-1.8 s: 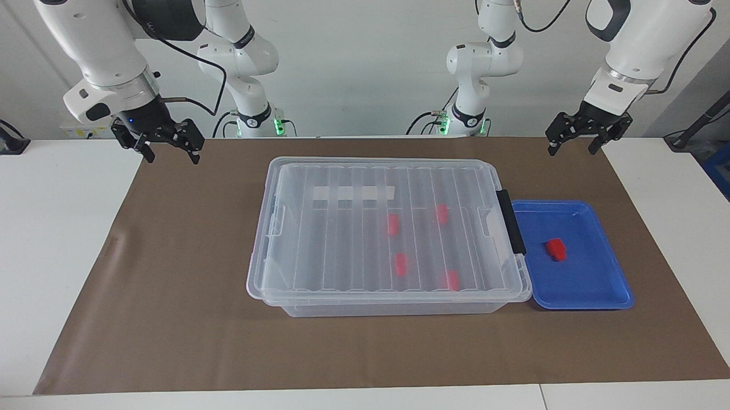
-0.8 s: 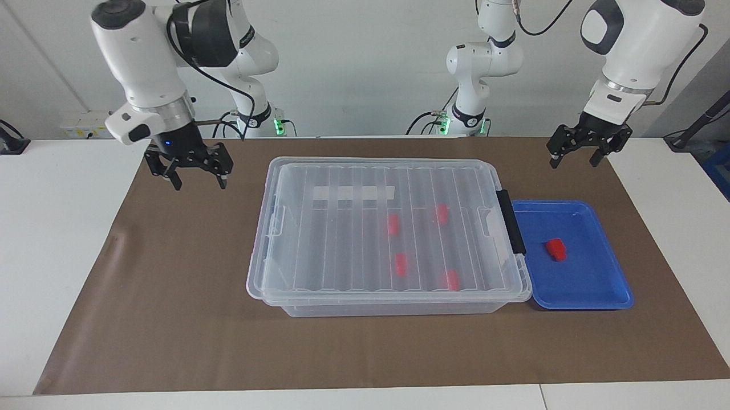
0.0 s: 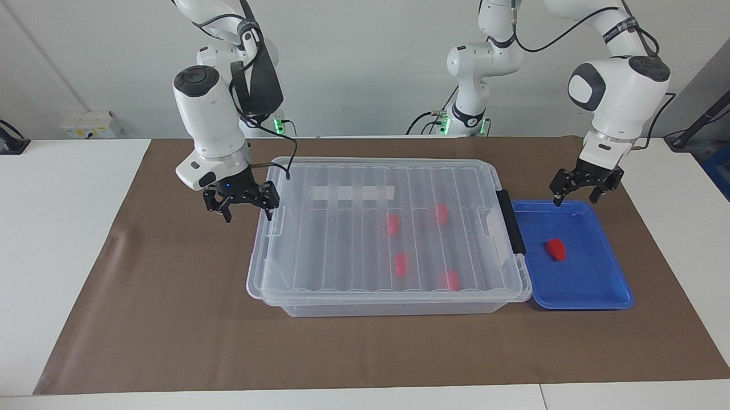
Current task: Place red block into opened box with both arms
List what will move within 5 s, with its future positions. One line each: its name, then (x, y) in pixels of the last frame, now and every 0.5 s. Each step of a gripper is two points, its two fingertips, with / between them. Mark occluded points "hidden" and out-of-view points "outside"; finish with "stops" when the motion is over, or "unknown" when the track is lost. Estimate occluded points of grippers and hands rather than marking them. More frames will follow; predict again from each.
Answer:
clear plastic lid: (386, 226) (386, 226) (370, 226) (353, 226) (342, 226) (326, 226) (316, 227) (305, 227) (298, 227) stops
red block: (555, 248) (555, 248) (555, 248) (559, 249) (561, 249) (572, 234) (557, 217) (514, 218) (482, 227) (469, 242) (459, 255)
robot's left gripper: (560, 214)/(592, 210) (553, 232)/(582, 226) (545, 244)/(572, 237) (549, 248)/(566, 243) (552, 248)/(562, 246) (563, 237)/(574, 234) (537, 209)/(548, 204) (482, 215)/(492, 209) (465, 233)/(476, 228) (457, 247)/(468, 244) (451, 254)/(462, 251)
robot's right gripper: (232, 223)/(270, 221) (233, 226)/(269, 224) (215, 228)/(253, 228) (199, 228)/(238, 230) (186, 227)/(225, 230) (171, 226)/(211, 230) (158, 226)/(198, 230) (147, 225)/(188, 228) (142, 224)/(183, 227) (147, 206)/(188, 209) (153, 151)/(193, 155)

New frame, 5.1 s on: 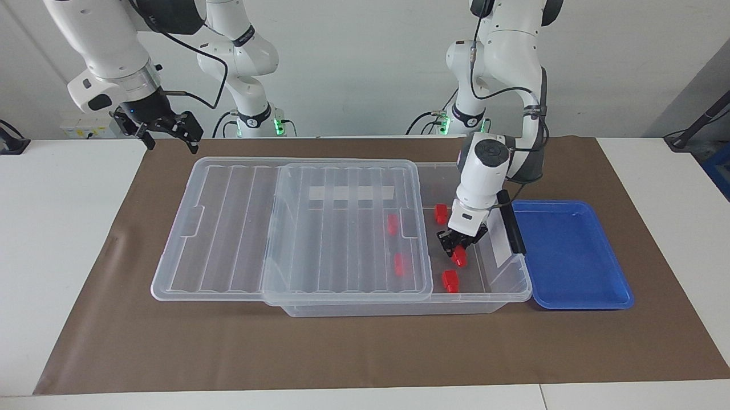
robot's left gripper: (451, 254)/(461, 251) (447, 255)/(466, 250) (451, 241)/(480, 231) (463, 212)/(494, 201) (525, 183)/(560, 173) (569, 160)/(605, 152) stops
robot's right gripper: (154, 147)/(194, 151) (154, 147)/(194, 152) (155, 147)/(195, 151) (155, 147)/(195, 151) (155, 147)/(195, 151) (154, 148)/(195, 151) (154, 148)/(194, 152) (153, 149)/(193, 152) (146, 179)/(161, 179) (150, 219)/(150, 219) (165, 232)/(166, 232)

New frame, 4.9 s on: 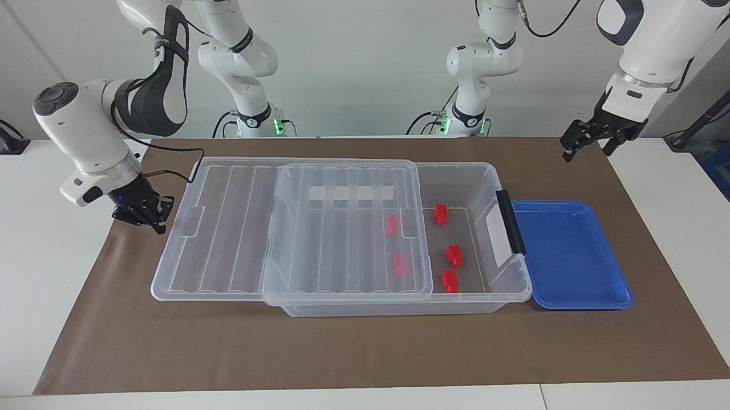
clear plastic lid: (297, 227) (309, 226) (333, 226) (354, 226) (366, 226) (375, 226) (381, 226) stops
robot's right gripper: (162, 230)/(162, 230) (177, 233)/(177, 233) (205, 234)/(206, 233) (231, 232)/(232, 232) (244, 231)/(244, 231) (250, 230)/(250, 230) (257, 229)/(257, 229) (258, 228)/(259, 228) (249, 229)/(256, 228) (195, 201)/(233, 199) (162, 168)/(200, 171)

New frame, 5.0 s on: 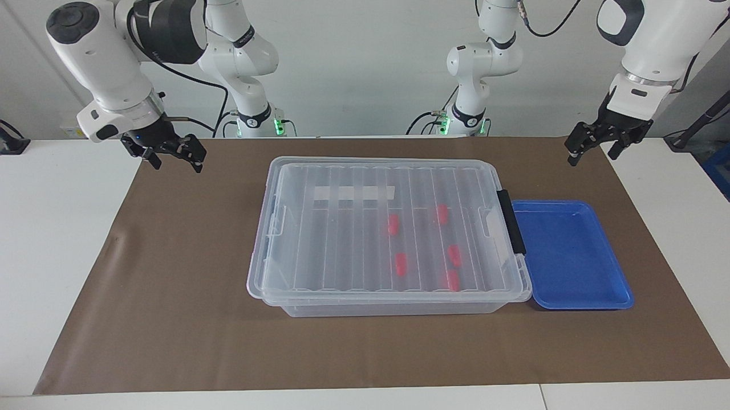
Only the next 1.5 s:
robot's right gripper: (162, 168)/(200, 171) (148, 148)/(188, 150) stops

